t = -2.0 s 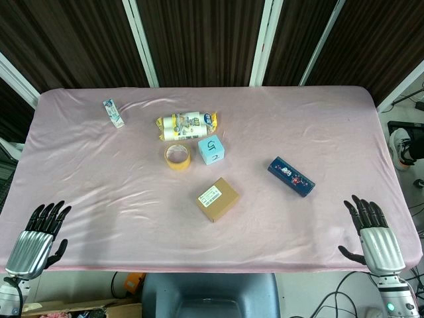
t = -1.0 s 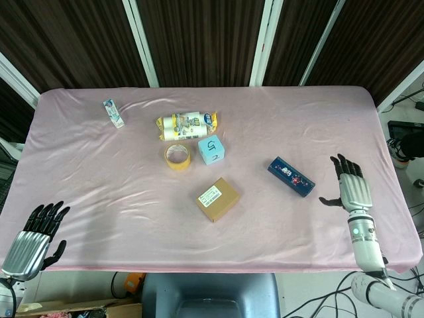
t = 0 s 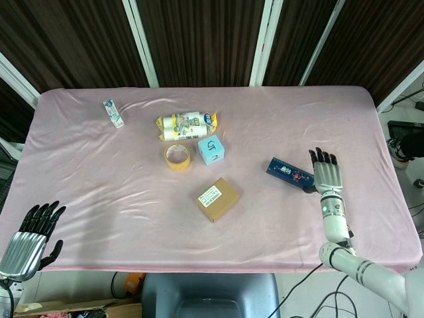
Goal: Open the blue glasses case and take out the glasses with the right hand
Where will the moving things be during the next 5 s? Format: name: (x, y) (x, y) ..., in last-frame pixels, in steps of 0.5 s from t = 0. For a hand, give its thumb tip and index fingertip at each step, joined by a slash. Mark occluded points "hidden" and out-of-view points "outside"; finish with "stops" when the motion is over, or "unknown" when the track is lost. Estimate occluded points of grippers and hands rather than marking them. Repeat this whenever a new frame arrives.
blue glasses case: (291, 174) (289, 169) (288, 167) (288, 167) (288, 167) (287, 167) (285, 165) (286, 166) (285, 162) stops
left hand: (61, 240)/(65, 207) (61, 238)/(65, 205) (62, 236)/(66, 203) (65, 234)/(69, 202) (66, 234)/(70, 201) (66, 234)/(70, 201) (66, 234)/(70, 201) (66, 234)/(71, 201) (69, 233)/(74, 200) (69, 235)/(73, 202) (66, 236)/(70, 203)
right hand: (303, 189)/(309, 150) (304, 175)/(306, 139) (310, 170)/(307, 140) (316, 169)/(309, 147) (311, 168)/(302, 147) (307, 167)/(299, 148) (305, 166)/(296, 148) (305, 162)/(297, 146) (303, 149)/(297, 123) (298, 149)/(292, 119) (294, 180)/(287, 159)

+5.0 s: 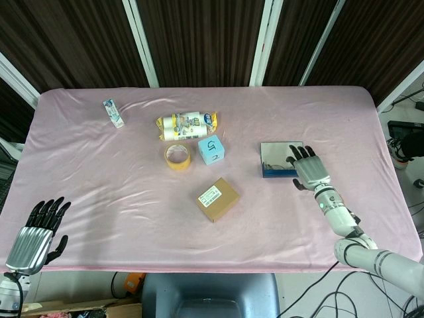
blue glasses case: (284, 160) (284, 160) (277, 163) (270, 186) (287, 201) (302, 203) (305, 201) stops
wire-frame glasses: (285, 168) (285, 168) (280, 172) (279, 186) (291, 194) (298, 194) stops
right hand: (294, 180)/(287, 159) (279, 184)/(272, 164) (270, 193)/(261, 172) (292, 221)/(280, 199) (319, 220)/(308, 199) (329, 206)/(321, 186) (324, 192)/(318, 174) (306, 188)/(301, 175) (302, 189)/(296, 178) stops

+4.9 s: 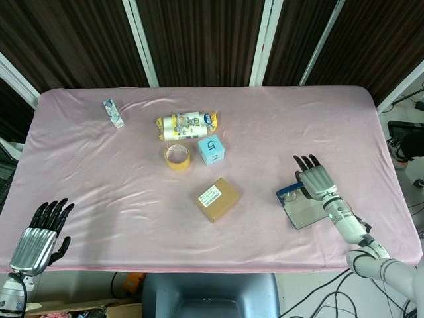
blue glasses case: (305, 201) (304, 202) (300, 195) (295, 191) (293, 189) (299, 184) (309, 174) stops
wire-frame glasses: (299, 192) (298, 193) (295, 186) (291, 183) (291, 198) (294, 212) stops
right hand: (301, 188)/(298, 180) (301, 187)/(298, 181) (298, 181)/(296, 174) (294, 179)/(291, 170) (292, 180)/(288, 168) (298, 173)/(294, 162) (307, 167)/(302, 149) (304, 182)/(296, 161) (301, 205)/(294, 192) (297, 213)/(291, 203) (294, 213)/(291, 207)

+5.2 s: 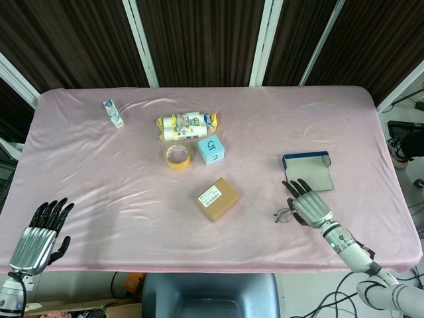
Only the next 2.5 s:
wire-frame glasses: (294, 212) (293, 214) (291, 213) (277, 198) (258, 183) (250, 181)
right hand: (293, 213)/(291, 209) (293, 214)/(291, 211) (290, 212)/(290, 209) (277, 198)/(276, 195) (259, 183)/(257, 178) (253, 180)/(249, 172)

